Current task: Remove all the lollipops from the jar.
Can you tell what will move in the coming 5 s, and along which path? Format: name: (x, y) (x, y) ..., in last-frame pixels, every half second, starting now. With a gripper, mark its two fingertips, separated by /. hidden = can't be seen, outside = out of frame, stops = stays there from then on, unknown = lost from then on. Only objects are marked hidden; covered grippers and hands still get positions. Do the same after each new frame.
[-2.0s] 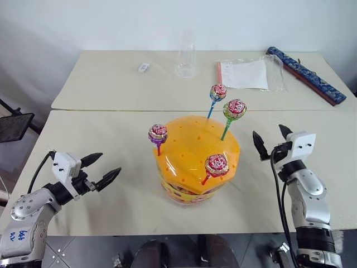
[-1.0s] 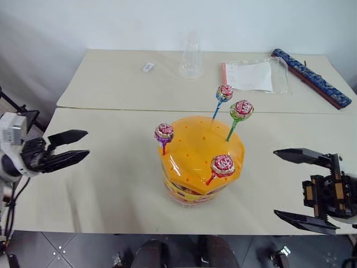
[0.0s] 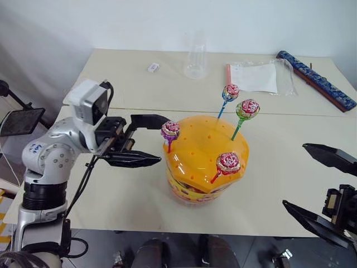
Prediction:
purple lollipop: (170, 134) (171, 134) (128, 53) (93, 158) (91, 166) (88, 167) (92, 166) (91, 166) (91, 166) (91, 166) (88, 167)
green lollipop: (245, 114) (246, 114) (244, 115) (250, 116) (243, 114) (239, 115) (243, 116) (240, 114) (242, 116) (289, 79) (306, 170)
blue lollipop: (229, 97) (229, 97) (225, 97) (229, 98) (224, 97) (220, 97) (223, 98) (221, 97) (223, 97) (223, 97) (218, 96)
left gripper: (171, 121)/(162, 159) (170, 126)/(172, 146) (131, 58)/(133, 61) (94, 159)/(95, 160) (76, 152)/(83, 163) (123, 143)/(119, 163) (126, 146)/(117, 169) (124, 139)/(114, 165) (128, 137)/(125, 162) (126, 124)/(120, 149) (137, 127)/(129, 155)
right gripper: (302, 145)/(282, 201) (312, 162)/(290, 210) (307, 151)/(287, 204) (272, 171)/(272, 233) (271, 152)/(268, 203) (222, 150)/(228, 204) (216, 146)/(226, 201) (266, 114)/(262, 156) (227, 111)/(224, 135) (262, 94)/(261, 99) (305, 174)/(303, 176)

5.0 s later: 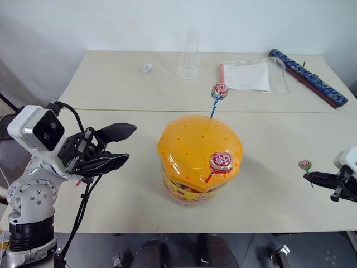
green lollipop: (306, 170) (301, 185) (302, 185) (306, 184) (311, 184) (313, 185) (311, 184) stops
red lollipop: (220, 165) (220, 166) (220, 166) (218, 167) (223, 159) (319, 109) (324, 175) (323, 180) stops
blue lollipop: (218, 96) (219, 97) (218, 97) (218, 96) (221, 96) (227, 96) (220, 95) (221, 97) (222, 97) (242, 106) (295, 130)
left gripper: (137, 127)/(129, 155) (134, 126)/(127, 151) (134, 130)/(126, 152) (135, 131)/(127, 154) (136, 132)/(127, 156) (137, 132)/(127, 159) (137, 130)/(126, 156) (116, 127)/(110, 148) (107, 125)/(103, 145) (110, 125)/(106, 146) (119, 127)/(112, 149)
right gripper: (305, 174)/(303, 176) (295, 151)/(291, 169) (223, 152)/(231, 190) (211, 163)/(215, 183) (205, 164)/(207, 170) (312, 116)/(310, 118) (326, 176)/(321, 182) (268, 112)/(266, 135) (222, 94)/(222, 118) (226, 111)/(226, 126) (284, 135)/(284, 141)

